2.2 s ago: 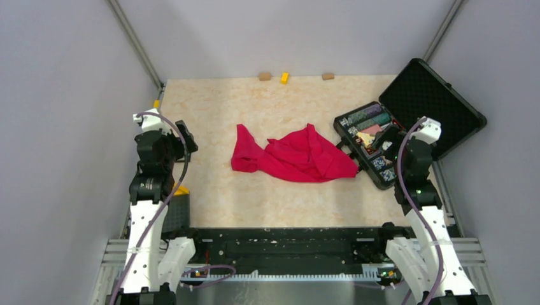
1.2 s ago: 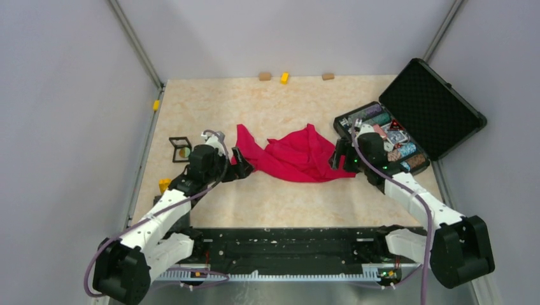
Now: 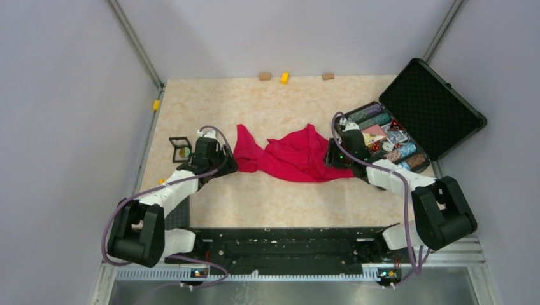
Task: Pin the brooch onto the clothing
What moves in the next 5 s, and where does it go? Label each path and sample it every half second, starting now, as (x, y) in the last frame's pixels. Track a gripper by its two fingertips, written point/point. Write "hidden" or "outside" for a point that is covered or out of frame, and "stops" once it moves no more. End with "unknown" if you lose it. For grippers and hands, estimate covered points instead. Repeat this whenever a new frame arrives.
red T-shirt: (294, 157) (294, 157) (294, 156) (299, 149) (305, 140) (311, 144) (320, 137) (321, 136) (321, 136) (321, 136) (308, 132)
robot's left gripper: (224, 170)/(238, 166) (226, 168)/(237, 164) (233, 161)/(233, 161) (189, 112)/(189, 112) (163, 114)/(163, 114) (198, 101)/(198, 101) (220, 112)/(234, 107) (219, 131)/(234, 130) (208, 141)/(224, 140) stops
robot's right gripper: (325, 159)/(334, 160) (326, 158)/(333, 158) (329, 153)/(329, 153) (360, 89)/(360, 89) (436, 84)/(436, 84) (426, 82)/(426, 82) (399, 108)/(421, 119) (325, 150)/(342, 151) (302, 165)/(313, 164) (306, 164)/(314, 163) (312, 153)/(312, 153)

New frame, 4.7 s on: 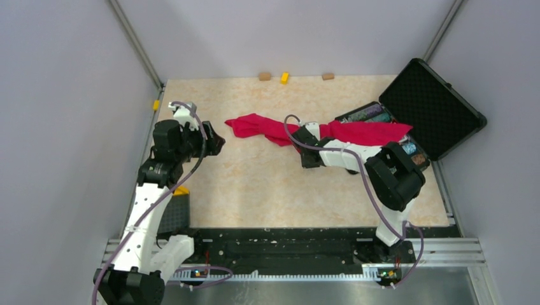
red T-shirt: (321, 136) (297, 127) (304, 149) (311, 160) (311, 160) (311, 160) (311, 146) (311, 108) (321, 114) (312, 141) (299, 162)
robot's left gripper: (207, 141)/(223, 140) (206, 140)/(223, 141) (214, 139)/(230, 143) (253, 183)/(265, 189) (260, 186)/(273, 197) (269, 189)/(278, 198) (268, 178)/(268, 178) (223, 94)/(223, 94) (161, 68)/(161, 68) (199, 51)/(199, 51) (229, 84)/(243, 85)
robot's right gripper: (312, 163)/(312, 163) (306, 107)/(306, 107) (356, 85)/(356, 85) (376, 130)/(376, 130) (374, 126)/(374, 126) (376, 128)/(376, 128) (375, 125)/(375, 125) (434, 61)/(434, 61) outside (469, 41)/(469, 41) (394, 85)/(406, 89)

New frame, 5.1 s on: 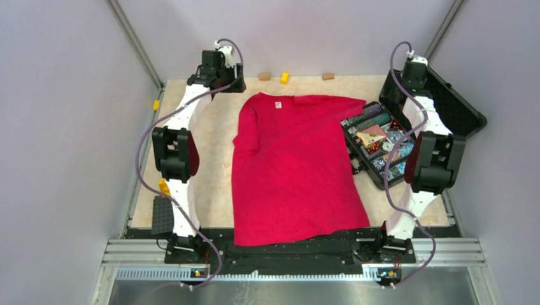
red T-shirt: (295, 169) (295, 168) (295, 168) (295, 168) (295, 168) (295, 168) (294, 167) (291, 165) (288, 163) stops
robot's left gripper: (230, 87)/(245, 88) (229, 123)/(243, 120) (236, 143)/(241, 141) (236, 146)/(241, 144) (236, 148)/(240, 146) (238, 148)/(240, 147) (235, 136)/(235, 136) (209, 104)/(209, 104) (192, 110)/(192, 110) (181, 107)/(194, 104) (163, 89)/(180, 82)
robot's right gripper: (385, 92)/(403, 97) (377, 92)/(395, 98) (360, 111)/(376, 116) (360, 113)/(375, 117) (359, 113)/(374, 117) (359, 113)/(374, 117) (358, 116)/(373, 120) (338, 134)/(352, 136) (322, 148)/(336, 149) (325, 147)/(341, 148) (335, 136)/(353, 137)

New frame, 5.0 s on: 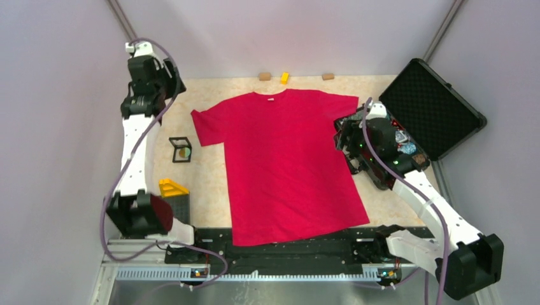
robot's left gripper: (162, 90)/(180, 83) (181, 149)/(197, 142) (182, 160)/(196, 151) (182, 161)/(196, 153) (180, 156)/(193, 148) (176, 154)/(189, 147) (175, 156)/(187, 150) (177, 155)/(186, 150) (178, 151)/(182, 150) (179, 150)/(179, 150) (198, 146)/(198, 146)

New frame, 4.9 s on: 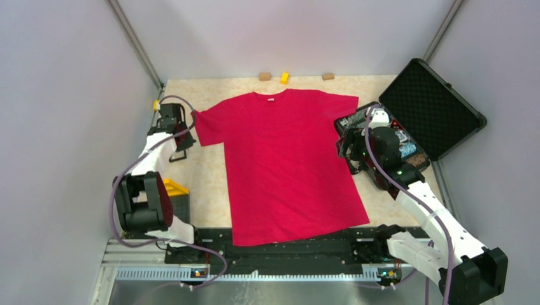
round brooch: hidden (229, 143) (278, 152) (287, 166) stops
robot's left gripper: (189, 146)/(189, 146) (229, 144)/(229, 144) (277, 152)/(277, 152) (283, 167)/(283, 167) stops
robot's right gripper: (338, 142)/(356, 143) (330, 147)/(347, 145) (311, 161)/(319, 149) (306, 169)/(307, 159) (297, 170)/(297, 163) (293, 167)/(292, 164) (291, 167)/(291, 167) (291, 166)/(291, 166) (290, 167)/(290, 167) stops

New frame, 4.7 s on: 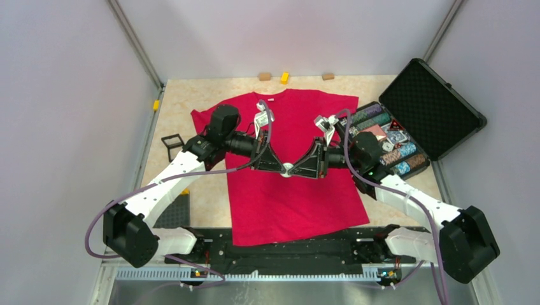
round brooch: (287, 170) (284, 169) (281, 166) (276, 155) (254, 138) (240, 125) (238, 118) (234, 121) stops
robot's left gripper: (286, 170)/(286, 170) (284, 169)/(284, 169) (282, 169)/(282, 169) (274, 155)/(274, 155) (253, 137)/(253, 137) (241, 129)/(241, 129) (238, 118)/(238, 118) (235, 121)/(235, 121) (237, 123)/(237, 123) stops
robot's right gripper: (287, 170)/(287, 169) (285, 168)/(285, 168) (283, 169)/(283, 169) (291, 151)/(297, 138) (301, 138)/(317, 134) (306, 158)/(323, 156) (292, 137)/(307, 133) (290, 123)/(302, 120) (301, 125)/(310, 123) (304, 134)/(312, 132) (305, 134)/(315, 132)

